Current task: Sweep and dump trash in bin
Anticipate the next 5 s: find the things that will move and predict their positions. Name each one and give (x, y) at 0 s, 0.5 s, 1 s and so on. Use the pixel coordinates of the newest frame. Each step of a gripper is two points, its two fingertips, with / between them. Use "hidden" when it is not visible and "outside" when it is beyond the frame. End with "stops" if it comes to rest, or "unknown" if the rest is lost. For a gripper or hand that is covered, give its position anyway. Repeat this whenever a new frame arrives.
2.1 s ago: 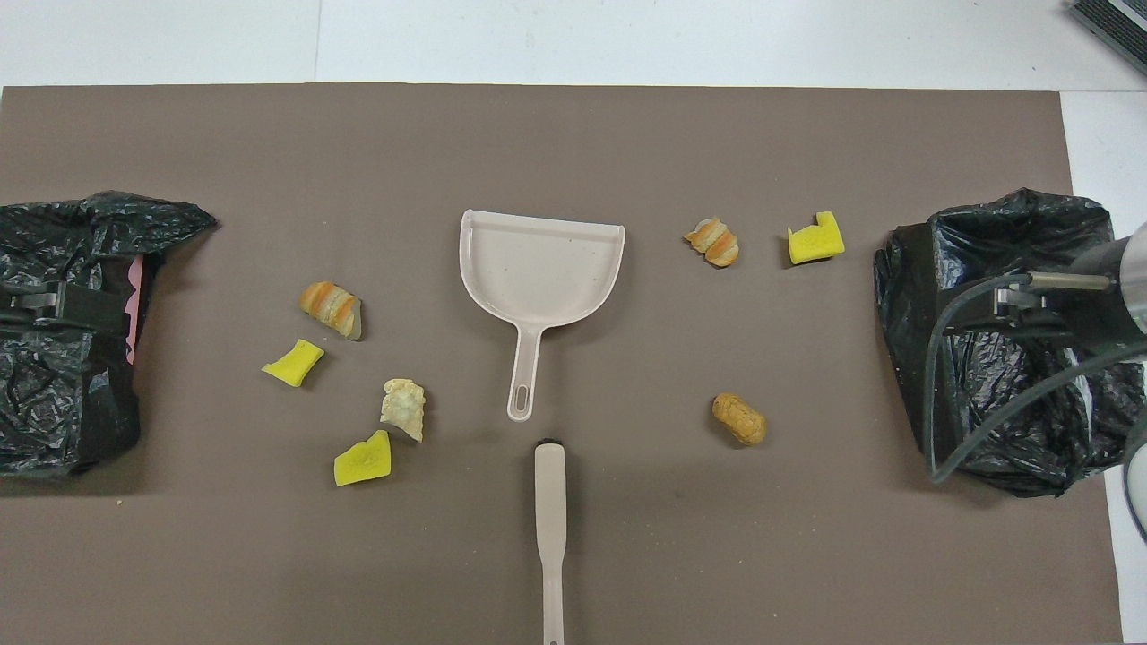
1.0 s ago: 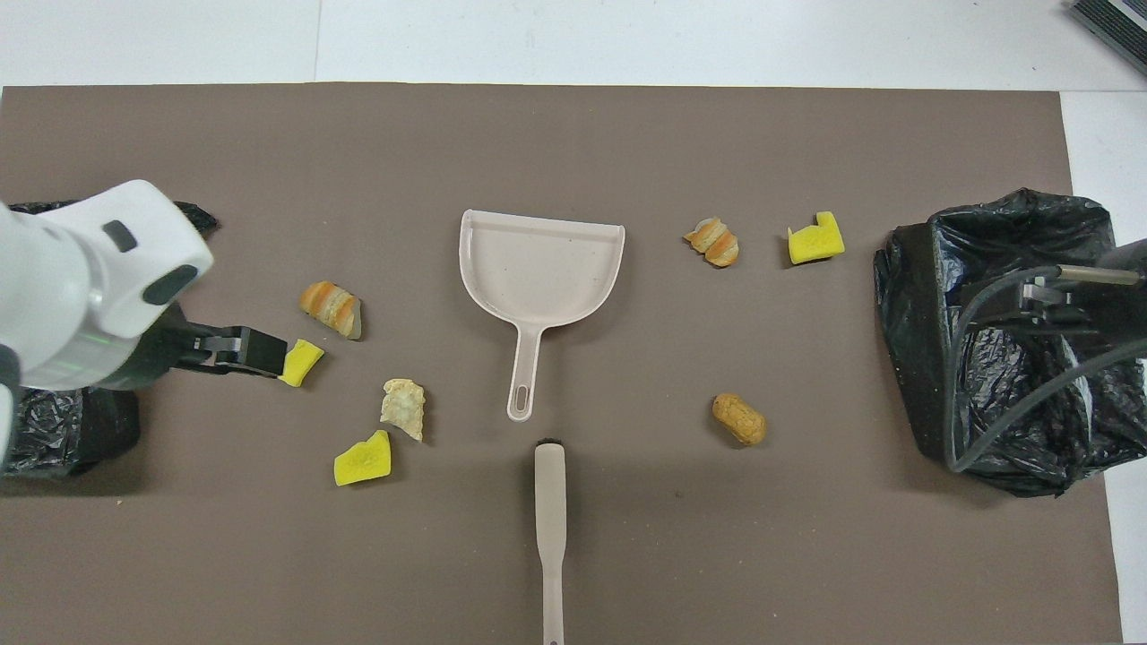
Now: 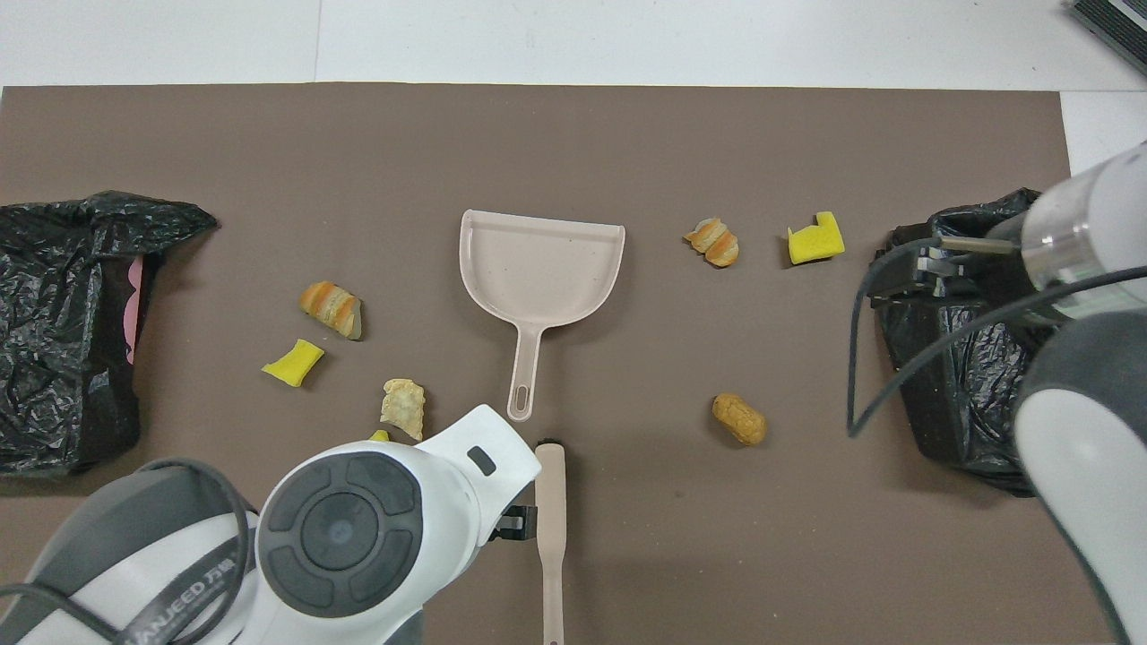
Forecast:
beige dustpan: (539, 288) (539, 288) (539, 288) (539, 288) (539, 288) (539, 289) (538, 290) (536, 285) (567, 239) (603, 228) (600, 272)
beige hand brush: (550, 548) (550, 548) (550, 548) (550, 548) (549, 548) (542, 550) (530, 555) (497, 529) (426, 459) (324, 397) (251, 389)
pale croissant piece: (403, 407) (403, 407) (403, 407) (403, 407) (403, 407) (403, 407) (403, 407) (403, 407) (403, 406) (401, 389) (386, 391)
robot's left gripper: (504, 515)/(415, 512) (555, 559)/(479, 552) (581, 602)/(512, 596) (579, 604)/(516, 600) (565, 601)/(528, 601) (550, 603)/(531, 604) (539, 589)/(520, 591) (510, 558)/(492, 561) (449, 503)/(430, 507) (350, 440)/(330, 446) (261, 421)/(242, 429)
robot's right gripper: (977, 309)/(876, 295) (756, 273)/(669, 260) (619, 298)/(541, 287) (561, 335)/(489, 323) (563, 358)/(497, 351) (563, 375)/(506, 372) (551, 380)/(518, 378) (553, 370)/(531, 371) (624, 324)/(603, 330) (693, 295)/(675, 311) (712, 284)/(706, 307)

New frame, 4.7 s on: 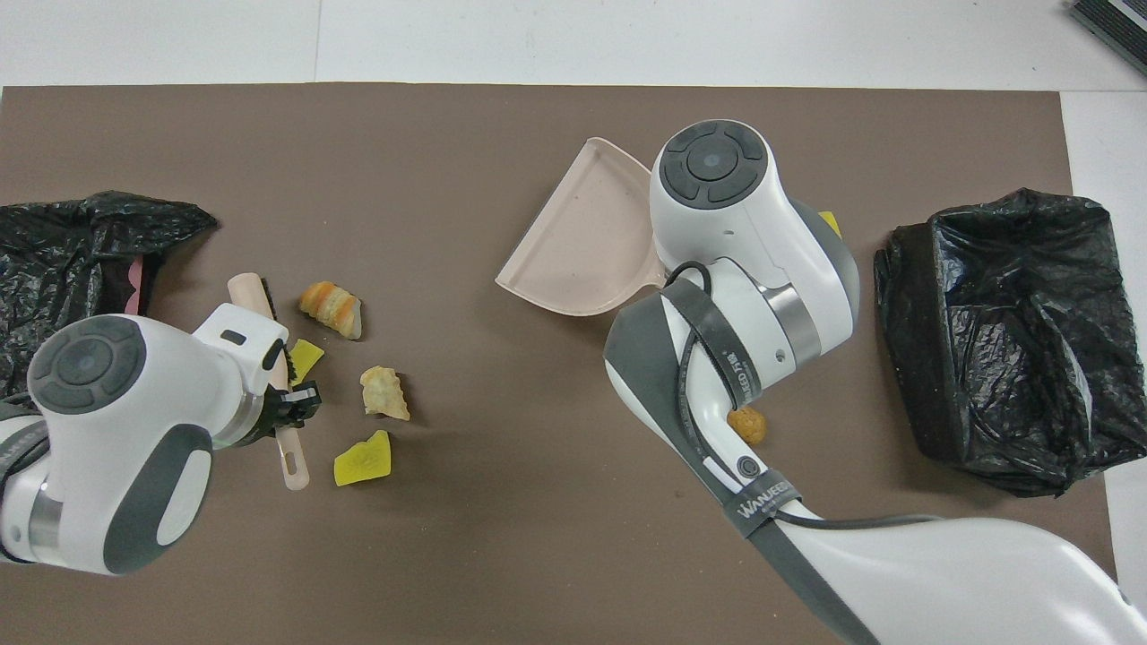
beige dustpan: (602, 240) (597, 299) (581, 344) stops
beige hand brush: (269, 378) (242, 397) (289, 391) (348, 393) (427, 391) (509, 382) (438, 411) (378, 490) (375, 542) (450, 482) (516, 443)
striped bread piece: (332, 308) (332, 308) (332, 308) (389, 314) (458, 318) (526, 314) (519, 312) (516, 314) (515, 316) (513, 318) (517, 310)
yellow sponge wedge: (294, 362) (297, 362) (332, 360) (391, 363) (468, 369) (556, 375) (564, 371) (565, 371) (565, 375) (566, 376) (578, 368)
pale croissant piece: (384, 392) (387, 391) (391, 391) (413, 401) (428, 408) hidden (464, 428) (464, 428) (464, 428) (504, 419) (552, 402)
yellow sponge chunk: (364, 460) (364, 460) (364, 460) (364, 460) (364, 460) hidden hidden hidden (364, 460) (449, 404) (510, 361)
robot's left gripper: (302, 418)/(282, 426) (267, 436)/(248, 444) (328, 426)/(309, 430) (395, 433)/(377, 435) (484, 442)/(467, 444) (534, 419)/(517, 423) (458, 432)/(441, 443) (412, 512)/(397, 529) (431, 555)/(416, 570) (500, 498)/(485, 511) (573, 460)/(558, 471)
robot's right gripper: (706, 289)/(693, 309) (708, 291)/(707, 314) (685, 320)/(686, 343) (681, 320)/(681, 342) (681, 319)/(682, 341) (683, 318)/(684, 341) (686, 315)/(687, 338) (685, 314)/(686, 337) stops

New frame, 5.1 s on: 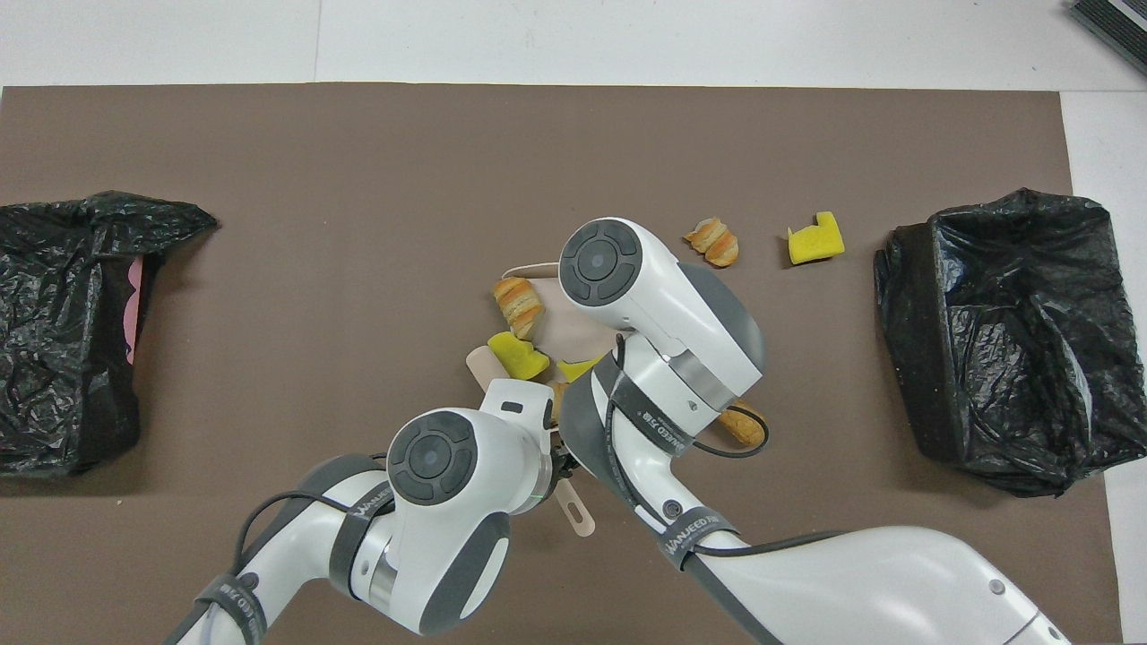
beige dustpan: (582, 344) (584, 343) (604, 331) (631, 293) (802, 260) (913, 264) (1055, 297) (1090, 302) (1078, 310) (1090, 325) (1127, 321)
beige hand brush: (529, 439) (540, 414) (484, 416) (485, 442) (511, 480) (521, 495) stops
striped bread piece: (518, 306) (540, 295) (561, 282) (594, 240) (764, 203) (872, 206) (1022, 242) (1057, 247) (1025, 266) (993, 297) (995, 276)
yellow sponge wedge: (582, 366) (602, 348) (622, 335) (650, 305) (820, 278) (930, 280) (1086, 307) (1127, 311) (1092, 327) (1051, 365) (1047, 369)
pale croissant piece: (563, 398) hidden (590, 372) (618, 340) (784, 313) (893, 319) (1054, 350) (1094, 354) (1049, 369) (1010, 401) (1014, 401)
yellow sponge chunk: (518, 355) (550, 340) (570, 329) (598, 288) (766, 256) (875, 260) (1028, 296) (1065, 300) (1024, 317) (984, 350) (985, 346)
robot's left gripper: (578, 452)/(563, 462) (548, 459)/(530, 463) (483, 453)/(466, 458) (516, 506)/(498, 510) (541, 533)/(523, 537) (530, 469)/(467, 493) (428, 337)/(373, 381) (324, 252)/(276, 309) (274, 221)/(216, 271) (220, 229)/(146, 261) (190, 256)/(104, 259)
robot's right gripper: (681, 306)/(685, 328) (683, 305)/(687, 327) (709, 292)/(712, 314) (782, 253)/(783, 277) (966, 233)/(967, 258) outside outside outside outside outside outside

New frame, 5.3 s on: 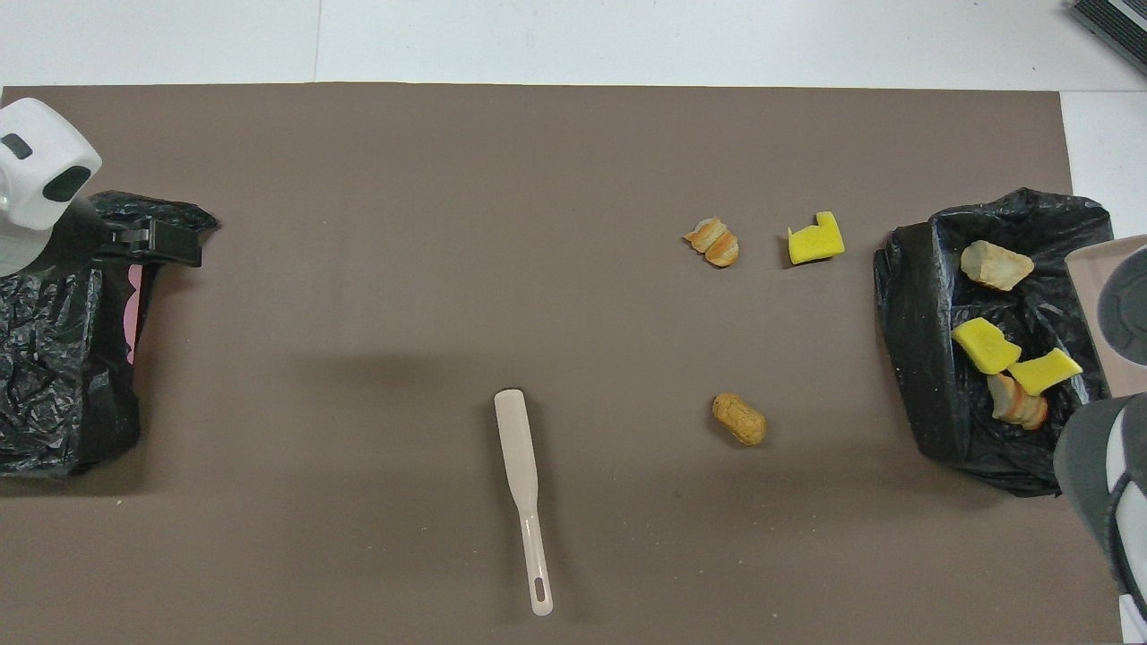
beige dustpan: (1145, 319) (1031, 275) (864, 197) (735, 177) (632, 186) (578, 209) (546, 219) (523, 236) (513, 242) stops
robot's left gripper: (172, 273)/(83, 274) (150, 294)/(57, 285) (133, 321)/(37, 313) (137, 330)/(39, 325) stops
robot's right gripper: outside outside (1016, 228)/(1000, 257) (800, 238)/(776, 253) (661, 274)/(637, 276) (562, 304)/(540, 301) (540, 310)/(517, 308) (521, 328)/(499, 327) (522, 317)/(498, 316) (529, 310)/(489, 309) (558, 354)/(496, 355)

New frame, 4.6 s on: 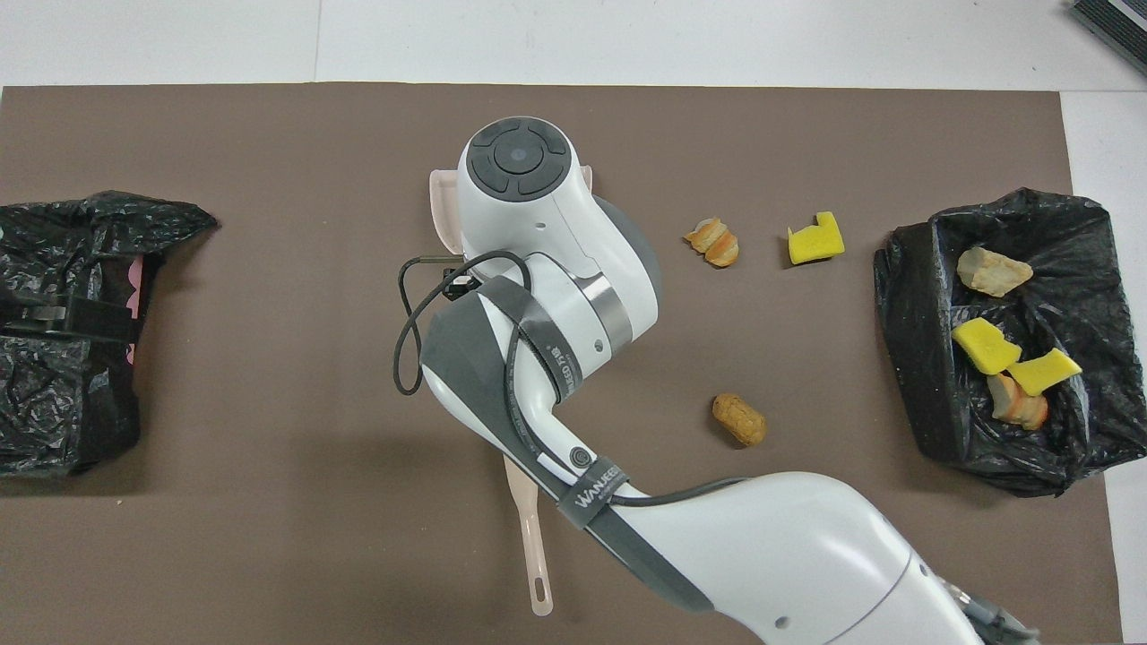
beige dustpan: (513, 240) (513, 240) (513, 240) (513, 240) (513, 240) (513, 240) (513, 240) (513, 240) (500, 227) (472, 256) (471, 318)
beige hand brush: (523, 496) (523, 496) (523, 496) (523, 496) (523, 496) (523, 496) (524, 496) (550, 500) (640, 500) (731, 500) (742, 482)
robot's left gripper: (128, 329)/(30, 326) (131, 329)/(33, 326) (190, 321)/(94, 309) (284, 266)/(197, 255) (436, 253)/(360, 245) (509, 271)/(441, 265) (549, 308)/(484, 304) (525, 309)/(495, 308) (471, 291)/(449, 287) (399, 315)/(380, 301) (374, 365)/(364, 345)
robot's right gripper: (529, 310)/(487, 309) (568, 361)/(497, 362) (587, 391)/(504, 392) (582, 495)/(508, 502) (571, 540)/(502, 550) (565, 552)/(517, 558) (550, 555)/(530, 555) (588, 570)/(568, 565) (690, 564)/(670, 554) (731, 573)/(713, 560) (730, 543)/(712, 533)

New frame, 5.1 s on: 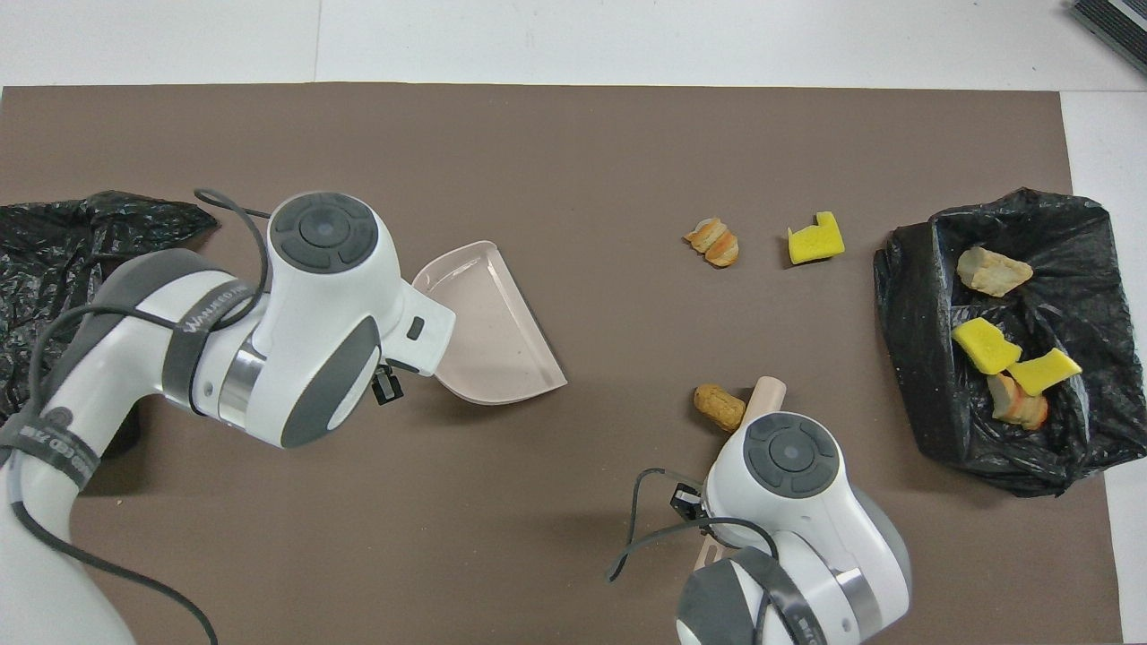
beige dustpan: (477, 331) (510, 370) (530, 387) (530, 387) (534, 385) (536, 378) (534, 372) stops
beige hand brush: (737, 473) (716, 443) (609, 467) (608, 454) (745, 322) (840, 260) (883, 242) (847, 263) (756, 281) (678, 340) (620, 384)
brown nugget: (720, 407) (687, 387) (563, 369) (553, 359) (552, 354) (549, 346) (542, 338) (534, 328) (534, 328) (527, 337) (522, 344)
small striped croissant piece: (713, 240) (713, 240) (713, 240) (713, 240) (713, 240) (713, 240) (713, 240) (713, 240) (691, 243) (612, 293) (554, 327)
L-shaped yellow sponge piece: (815, 240) (815, 240) (815, 240) (815, 240) (815, 240) (815, 240) (815, 240) (805, 242) (715, 268) (630, 327) (569, 373)
robot's left gripper: (381, 374)/(372, 353) (432, 417)/(427, 394) (444, 419)/(440, 397) (444, 418)/(440, 396) (444, 418)/(440, 396) (446, 418)/(440, 396) (449, 419)/(440, 399) stops
robot's right gripper: (727, 535)/(708, 526) (689, 494)/(670, 488) (632, 529)/(612, 532) (679, 472)/(660, 480) (779, 372)/(760, 378) (861, 309)/(840, 312) (911, 293)/(889, 295) (873, 306)/(853, 310) (762, 334)/(744, 340) (692, 406)/(676, 415) (661, 434)/(644, 443)

